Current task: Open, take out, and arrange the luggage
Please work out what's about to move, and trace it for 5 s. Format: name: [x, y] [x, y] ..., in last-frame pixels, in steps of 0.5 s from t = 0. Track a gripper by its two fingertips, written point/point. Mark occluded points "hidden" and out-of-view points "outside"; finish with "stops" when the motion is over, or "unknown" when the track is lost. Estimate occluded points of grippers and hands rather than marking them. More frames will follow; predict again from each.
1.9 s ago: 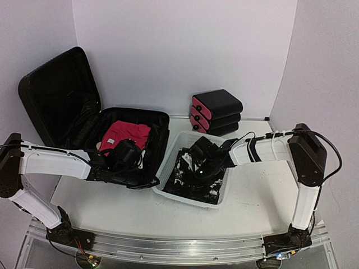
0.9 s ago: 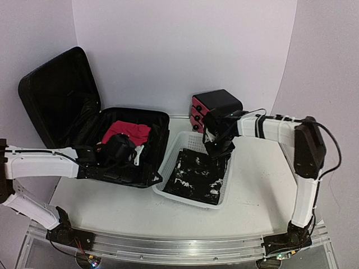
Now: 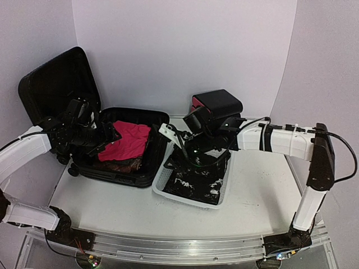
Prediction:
robot's left gripper: [104, 147]/[120, 137] [101, 148]/[116, 135] [103, 157]/[116, 144] [102, 157]/[115, 144] [103, 161]/[117, 143] [112, 160]/[119, 139] [116, 161]/[121, 143] [117, 155]/[119, 148] [116, 153]/[119, 142] [116, 153]/[120, 137] [117, 150]/[120, 136]
robot's right gripper: [166, 166]/[175, 149] [147, 163]/[145, 145] [139, 160]/[136, 147] [138, 154]/[137, 148] [137, 148]/[137, 148] [134, 143]/[134, 143] [133, 142]/[133, 142] [134, 144]/[134, 144] [134, 143]/[134, 143] [133, 141]/[133, 141] [131, 134]/[131, 134]

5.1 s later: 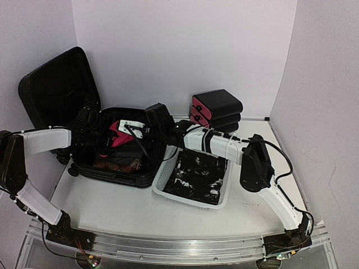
robot's left gripper: [116, 149]/[119, 137] [115, 143]/[116, 142] [115, 137]/[115, 136] [115, 136]/[116, 135] [116, 137]/[117, 136] [116, 137]/[116, 136] [117, 137]/[117, 136] [116, 138]/[116, 137] [116, 140]/[116, 139] stops
robot's right gripper: [131, 134]/[131, 134] [133, 143]/[133, 143] [132, 151]/[132, 144] [126, 159]/[128, 139] [130, 157]/[134, 133] [139, 166]/[143, 142] [119, 147]/[129, 124] [113, 155]/[123, 134] [115, 147]/[121, 135] stops

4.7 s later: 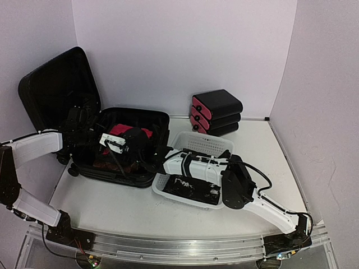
red shirt: [127, 138] [127, 138] [127, 138] [126, 138] [127, 142] [135, 133] [159, 117] [200, 126] [203, 130] [203, 136] [202, 144]
robot's left gripper: [115, 141]/[115, 140] [114, 141]/[115, 140] [113, 141]/[114, 140] [109, 146]/[113, 134] [79, 139]/[88, 124] [69, 140]/[79, 125] [72, 142]/[82, 128] [73, 143]/[83, 129] [76, 145]/[85, 131] stops
robot's right gripper: [115, 145]/[119, 137] [116, 146]/[120, 136] [119, 144]/[120, 143] [120, 145]/[120, 144] [124, 148]/[125, 147] [131, 127]/[132, 126] [162, 94]/[163, 93] [198, 111]/[199, 110] [206, 115]/[206, 115] [205, 123]/[205, 122] [208, 132]/[208, 131]

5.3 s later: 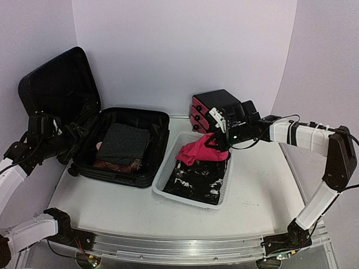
red shirt: [202, 150] [198, 161] [198, 160] [199, 159] [200, 158] [201, 156] [200, 157] [199, 160] [198, 165] [196, 170] [195, 176]
robot's left gripper: [78, 145]/[87, 131] [81, 148]/[91, 134] [151, 158]/[166, 166] [176, 169]/[191, 180] [179, 161]/[191, 166] [177, 161]/[194, 169] [179, 162]/[186, 165] [178, 164]/[178, 164] [172, 174]/[172, 174] [169, 170]/[169, 170] [161, 172]/[166, 178]
robot's right gripper: [206, 144]/[206, 144] [206, 160]/[207, 160] [205, 158]/[205, 157] [206, 151]/[207, 151] [206, 152]/[207, 152] [206, 152]/[207, 152] [205, 152]/[206, 152] [205, 163]/[205, 163] [202, 179]/[203, 179] [199, 178]/[201, 178] [193, 185]/[205, 181]

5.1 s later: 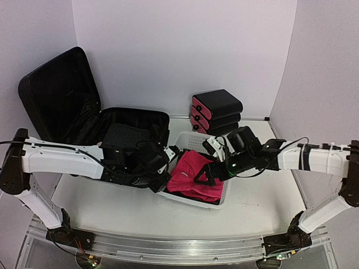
robot's left gripper: [158, 170]/[168, 180] [181, 169]/[185, 172] [175, 185]/[180, 187] [176, 165]/[187, 170] [110, 137]/[125, 134] [99, 150]/[118, 150] [94, 151]/[111, 150] [95, 155]/[112, 154] [100, 156]/[110, 155] [104, 151]/[107, 151] [106, 142]/[109, 141]
robot's right gripper: [195, 180]/[209, 176] [198, 177]/[204, 177] [201, 193]/[207, 193] [200, 175]/[217, 173] [203, 179]/[220, 172] [202, 182]/[220, 175] [202, 183]/[219, 176] [190, 168]/[206, 161] [166, 149]/[181, 138] [140, 146]/[147, 133] [121, 158]/[127, 144]

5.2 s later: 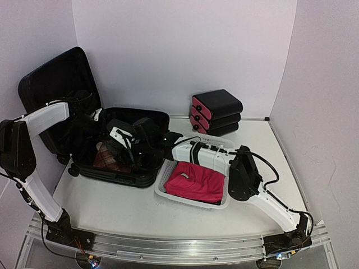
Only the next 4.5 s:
dark gray dotted garment: [126, 140] [127, 138] [127, 138] [127, 135] [138, 122] [179, 96] [207, 113] [215, 127] [210, 146] [202, 160]
robot's left gripper: [107, 139]/[110, 139] [108, 137]/[110, 136] [108, 136]/[111, 135] [99, 130]/[110, 126] [77, 110]/[91, 106] [78, 126]/[92, 121] [81, 128]/[94, 123] [82, 129]/[94, 123] stops
robot's right gripper: [116, 159]/[123, 144] [115, 159]/[125, 140] [116, 151]/[122, 140] [119, 144]/[119, 143] [128, 112]/[129, 112] [181, 79]/[182, 79] [209, 104]/[209, 103] [215, 120]/[215, 118] [204, 142]/[204, 140] [198, 175]/[198, 173]

